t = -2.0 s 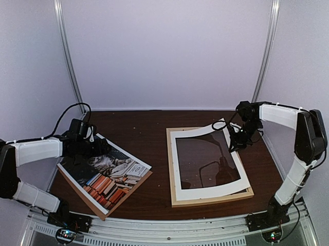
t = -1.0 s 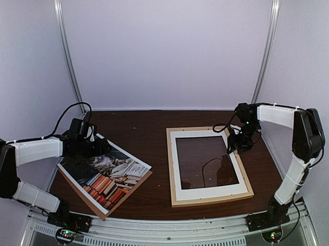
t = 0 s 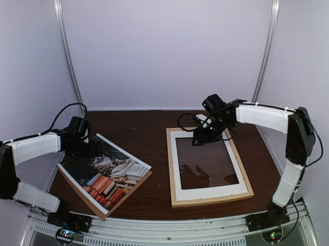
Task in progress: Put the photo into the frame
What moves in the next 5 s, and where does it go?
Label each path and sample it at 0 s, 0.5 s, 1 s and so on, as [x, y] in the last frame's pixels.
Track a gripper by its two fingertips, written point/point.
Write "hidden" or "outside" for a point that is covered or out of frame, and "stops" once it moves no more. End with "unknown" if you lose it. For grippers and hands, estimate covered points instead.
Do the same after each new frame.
cat and books photo: [103, 171] [103, 171] [103, 171] [108, 169] [116, 168] [120, 167] [121, 167] [121, 168] [122, 165] [131, 155] [144, 147]
brown backing board: [103, 175] [103, 175] [103, 175] [105, 174] [111, 172] stops
robot's left gripper: [84, 155]/[102, 152] [68, 170]/[84, 162] [68, 177]/[84, 169] [73, 175]/[86, 167] [82, 166]/[92, 158] [86, 164]/[95, 156] [86, 163]/[96, 155] [86, 163]/[95, 155] [86, 163]/[96, 155] [89, 164]/[100, 154] [108, 164]/[119, 157]
robot's right gripper: [193, 145]/[204, 143] [149, 162]/[159, 159] [144, 163]/[153, 162] [143, 166]/[151, 165] [144, 166]/[151, 166] [147, 166]/[152, 167] [150, 166]/[153, 167] [149, 167]/[152, 168] [149, 166]/[149, 166] [152, 147]/[152, 147] [167, 138]/[167, 138]

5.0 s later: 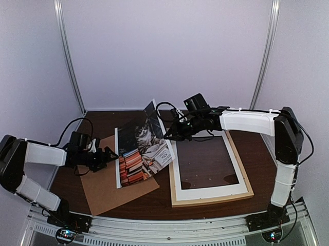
cat and books photo: [143, 147] [171, 153] [181, 156] [186, 157] [187, 157] [178, 147] [154, 123] [116, 109] [138, 128] [153, 144] [158, 150]
robot's left gripper: [107, 164]/[118, 157] [123, 162]/[135, 156] [138, 160]/[151, 155] [150, 161]/[161, 156] [159, 160]/[163, 157] [160, 151]/[160, 151] [139, 122]/[139, 122] [104, 106]/[104, 106] [142, 131]/[142, 131] [169, 149]/[169, 149] [179, 151]/[179, 151]
robot's right gripper: [165, 137]/[165, 137] [196, 146]/[196, 146] [212, 155]/[212, 155] [217, 157]/[218, 157] [217, 157]/[217, 157] [214, 154]/[216, 154] [209, 147]/[216, 147] [202, 137]/[210, 137] [195, 130]/[203, 133] [185, 121]/[195, 127] [179, 128]/[189, 135]

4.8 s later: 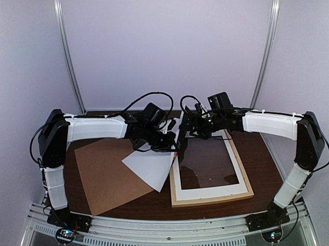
cat and books photo: [158, 150] [160, 152] [160, 154] [160, 157] [160, 159] [166, 158] [184, 162] [206, 166] [208, 161] [207, 159] [205, 161]
robot's left gripper: [178, 150]/[178, 150] [182, 154]/[182, 153] [184, 157]/[185, 157] [185, 161]/[187, 160] [185, 161]/[190, 161] [179, 164]/[187, 164] [163, 148]/[172, 149] [154, 146]/[163, 148] [152, 147]/[162, 150] [148, 148]/[164, 152] [146, 147]/[163, 151]
robot's right gripper: [180, 127]/[190, 134] [177, 133]/[188, 139] [181, 137]/[193, 140] [185, 139]/[193, 141] [188, 141]/[192, 141] [194, 139]/[195, 139] [216, 138]/[216, 138] [228, 140]/[228, 140] [224, 133]/[224, 133] stops

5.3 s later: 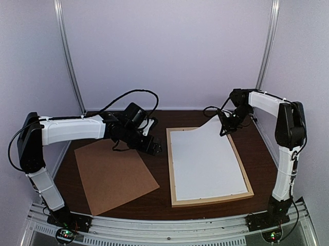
brown backing board: [113, 172] [113, 172] [113, 172] [113, 172] [113, 172] [113, 172] [113, 172] [113, 172] [114, 171] [117, 169] [118, 165]
robot's left gripper: [146, 147]/[163, 152] [145, 147]/[162, 151] [144, 147]/[161, 152] [142, 146]/[160, 151] [132, 142]/[150, 147] [101, 146]/[119, 147] [78, 163]/[95, 159] [76, 178]/[92, 170] [82, 178]/[95, 167] [86, 171]/[95, 161] [87, 166]/[95, 157]
robot's right gripper: [222, 135]/[222, 135] [221, 136]/[223, 137] [219, 138]/[227, 138] [221, 137]/[230, 137] [224, 137]/[234, 136] [195, 137]/[206, 134] [147, 153]/[159, 150] [140, 161]/[152, 160] [136, 164]/[148, 165] [138, 163]/[150, 165] [140, 162]/[152, 164]

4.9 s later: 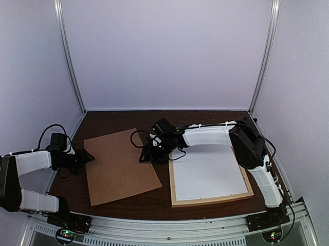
brown backing board: [118, 166] [118, 154] [117, 148] [115, 149] [114, 151] [115, 151] [116, 151] [115, 151] [113, 147] [113, 135] [114, 130]
robot's left gripper: [87, 168]/[95, 158] [87, 144]/[92, 136] [100, 139]/[104, 132] [98, 140]/[105, 133] [97, 144]/[106, 136] [95, 143]/[104, 137] [95, 144]/[99, 140] [95, 143]/[96, 142] [93, 140]/[93, 139] [91, 125]/[91, 125] [90, 120]/[90, 119]
robot's right gripper: [140, 162]/[151, 164] [140, 162]/[152, 164] [138, 162]/[147, 166] [137, 164]/[146, 168] [138, 165]/[147, 168] [138, 165]/[147, 168] [138, 165]/[147, 168] [138, 165]/[147, 168] [144, 164]/[154, 167] [192, 127]/[204, 131] [232, 142]/[246, 148]

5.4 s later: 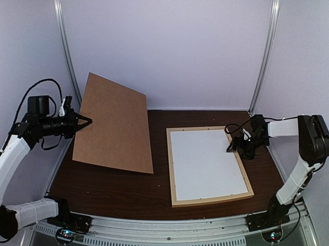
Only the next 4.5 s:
cat and books photo: [205, 164] [191, 165] [178, 165] [175, 165] stops
brown backing board: [114, 126] [117, 125] [132, 131] [150, 138] [165, 144] [173, 148] [174, 151] [175, 152] [174, 153] [173, 155]
wooden picture frame: [205, 165] [191, 165] [178, 166] [175, 166] stops
robot's left gripper: [91, 121]/[91, 121] [93, 122]/[93, 122] [106, 127]/[106, 127] [139, 137]/[139, 137] [151, 142]/[151, 142] [153, 142]/[153, 142] [155, 146]/[155, 145] [155, 146]/[156, 145] [154, 146]/[154, 146] [154, 148]/[154, 148]
robot's right gripper: [227, 150]/[240, 157] [216, 154]/[227, 160] [200, 153]/[212, 158] [215, 143]/[228, 148] [218, 144]/[231, 149] [218, 145]/[231, 150] [218, 146]/[231, 151] [218, 147]/[231, 152] stops

